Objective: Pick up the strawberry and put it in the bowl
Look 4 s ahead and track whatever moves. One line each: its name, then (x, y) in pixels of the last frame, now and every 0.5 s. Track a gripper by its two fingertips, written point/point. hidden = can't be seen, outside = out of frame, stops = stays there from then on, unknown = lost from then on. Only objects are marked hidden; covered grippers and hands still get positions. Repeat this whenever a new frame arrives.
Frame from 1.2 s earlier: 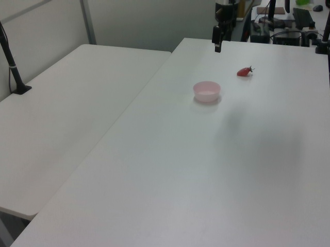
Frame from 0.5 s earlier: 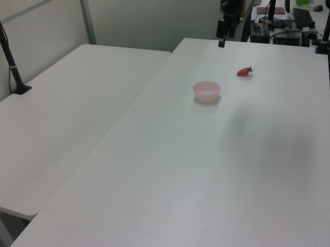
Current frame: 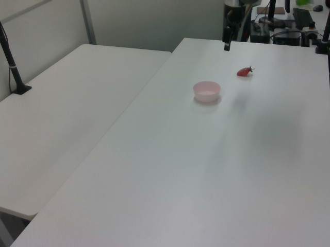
red strawberry: (244, 72) (244, 72) (244, 72) (244, 72) (241, 66) (223, 65) (210, 76) (207, 92) (206, 93)
gripper: (235, 41)/(228, 50) (243, 53)/(240, 63) (246, 62)/(246, 71) (244, 71)/(245, 77) (243, 69)/(243, 74) (223, 59)/(223, 64) (206, 81)/(205, 85) (206, 73)/(203, 82) (234, 39)/(226, 48)

